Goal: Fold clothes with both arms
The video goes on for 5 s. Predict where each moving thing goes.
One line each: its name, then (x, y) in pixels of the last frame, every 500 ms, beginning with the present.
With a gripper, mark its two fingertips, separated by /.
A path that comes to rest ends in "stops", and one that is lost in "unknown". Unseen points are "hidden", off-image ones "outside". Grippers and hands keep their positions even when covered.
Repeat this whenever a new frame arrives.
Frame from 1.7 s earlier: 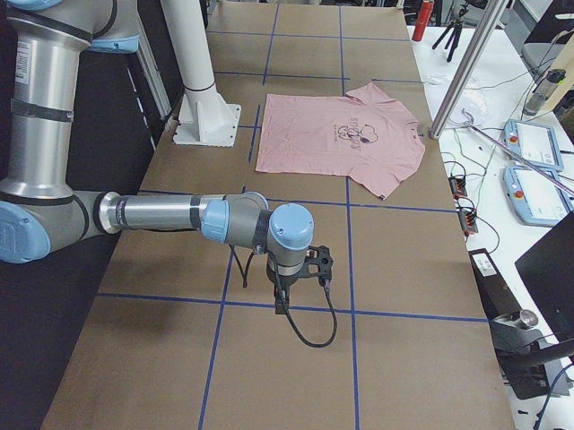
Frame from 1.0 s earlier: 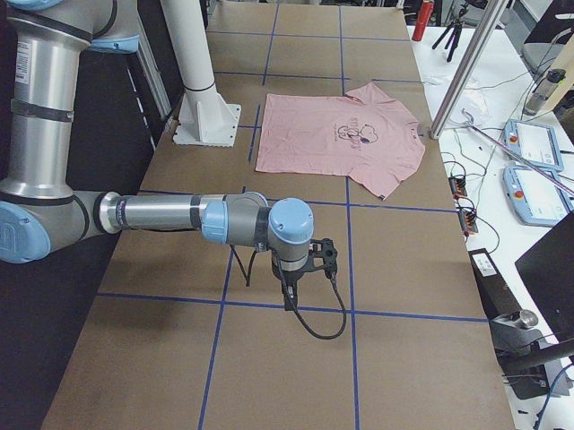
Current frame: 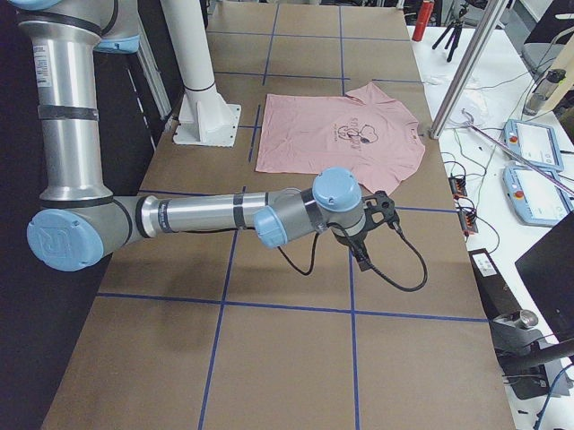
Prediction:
robot's right gripper: (351, 233)/(364, 263) (394, 189)/(403, 216) (398, 170)/(402, 190) (387, 177)/(389, 192) (380, 182)/(381, 194) (381, 187)/(382, 198) (382, 190)/(383, 200) (383, 191)/(384, 201) (383, 196)/(383, 200) (384, 187)/(384, 187) (382, 159)/(381, 160)

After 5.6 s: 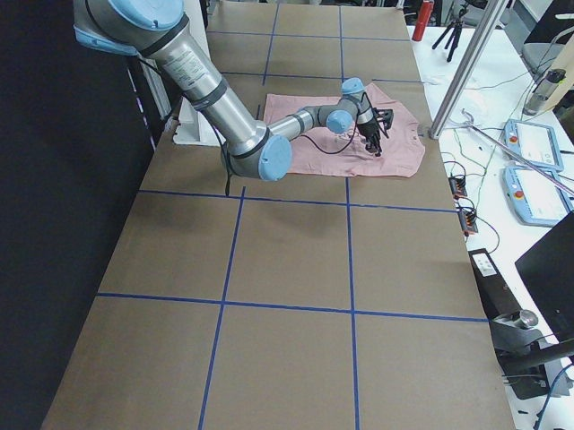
robot's left gripper: outside (363, 1)/(353, 7) (367, 37)/(359, 42) (371, 69)/(368, 74) (379, 76)/(378, 82) (379, 81)/(378, 87) (377, 82)/(377, 88) (375, 84)/(374, 89) stops
robot's right gripper: (379, 153)/(379, 155) (387, 140)/(385, 153) (398, 144)/(401, 163) (387, 167)/(392, 188) (381, 171)/(386, 193) (379, 174)/(384, 196) stops

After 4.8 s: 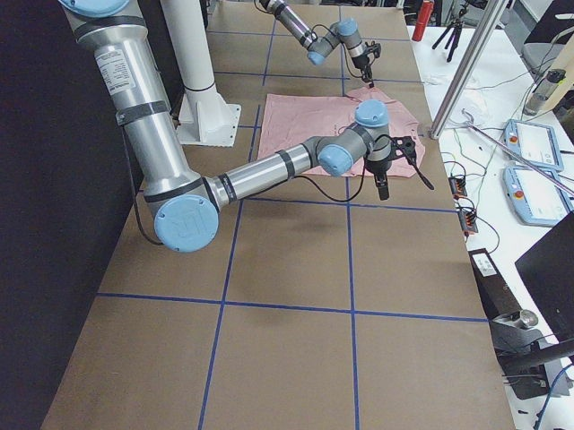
robot's left gripper: (372, 88)/(372, 88) (373, 86)/(373, 86) (371, 100)/(371, 101) (371, 101)/(371, 106) (357, 83)/(355, 94) (327, 73)/(324, 81) (291, 83)/(290, 90) (273, 91)/(274, 97) (271, 92)/(271, 98) stops
robot's right gripper: (379, 176)/(384, 198) (379, 177)/(384, 199) (379, 177)/(384, 199) (377, 174)/(382, 196) (355, 149)/(357, 171) (306, 140)/(304, 160) (275, 140)/(271, 158) stops

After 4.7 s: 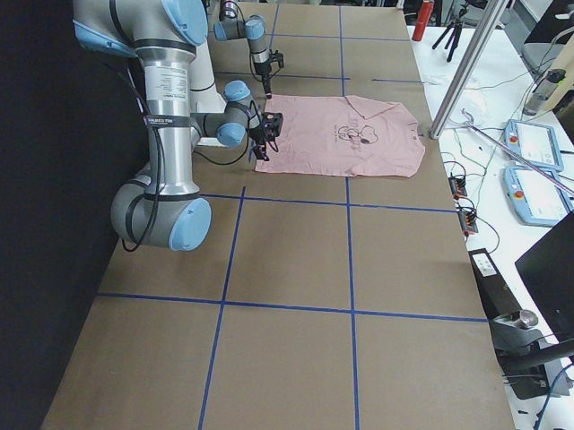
pink t-shirt: (340, 136) (340, 136) (340, 136) (340, 136) (340, 136) (340, 136) (340, 136) (340, 136) (337, 135) (326, 131) (315, 127)
robot's left gripper: (270, 94)/(270, 100) (270, 95)/(270, 100) (269, 96)/(269, 100) (268, 98)/(268, 98) (268, 97)/(268, 97) (267, 98)/(267, 98) (266, 98)/(266, 98) (267, 98)/(267, 98) (266, 98)/(266, 98) (264, 92)/(264, 92) (249, 57)/(249, 57)
robot's right gripper: (272, 142)/(268, 160) (272, 143)/(268, 162) (272, 144)/(268, 162) (272, 144)/(268, 162) (268, 151)/(263, 166) (264, 163)/(259, 174) (261, 165)/(257, 175) (259, 166)/(256, 174) (258, 169)/(258, 170) (259, 162)/(259, 162) (244, 126)/(244, 126)

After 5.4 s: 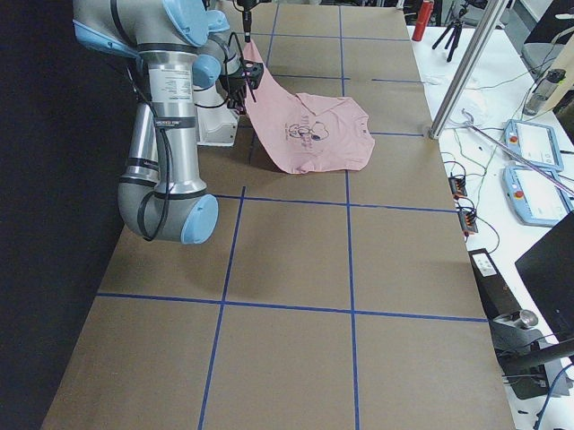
pink t-shirt: (307, 125) (316, 128) (325, 131) (327, 132) stops
robot's left gripper: (249, 44)/(249, 44) (279, 52)/(279, 52) (308, 58)/(308, 58) (329, 70)/(329, 70) (342, 81)/(342, 81) (346, 86)/(346, 86) (349, 88)/(349, 88) (348, 85)/(347, 88) (337, 71)/(334, 81) (307, 85)/(307, 91) (295, 94)/(295, 98)
robot's right gripper: (244, 114)/(244, 114) (284, 115)/(284, 115) (323, 123)/(323, 123) (342, 134)/(342, 134) (355, 146)/(355, 146) (362, 156)/(362, 157) (365, 159)/(365, 159) (366, 160)/(366, 167) (358, 153)/(361, 169) (350, 151)/(354, 168) (350, 151)/(354, 168)

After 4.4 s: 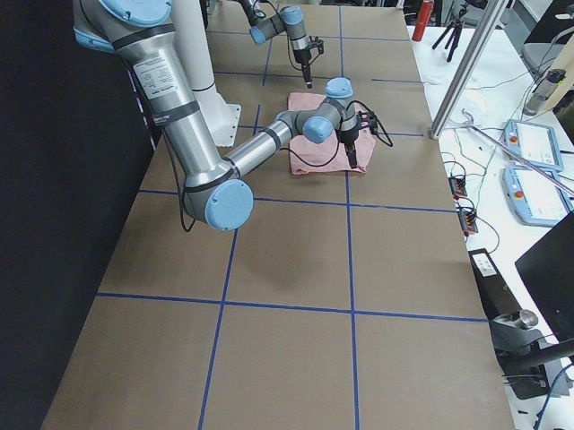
pink t-shirt: (330, 133) (330, 133) (330, 133) (330, 133) (334, 126) (339, 118) (346, 114) (354, 109) stops
robot's left gripper: (312, 81)/(311, 88) (296, 94)/(296, 97) (292, 96)/(292, 99) (293, 95)/(293, 95) (310, 83)/(310, 83) (357, 74)/(357, 74) (382, 67)/(381, 67) (376, 56)/(371, 67) stops
robot's right gripper: (350, 151)/(354, 168) (350, 151)/(354, 168) (350, 151)/(353, 169) (350, 152)/(353, 169) (350, 153)/(353, 170) (351, 154)/(353, 172) (350, 152)/(352, 169) (351, 127)/(348, 140) (351, 122)/(348, 131) (347, 127)/(345, 134) (345, 132)/(343, 137)

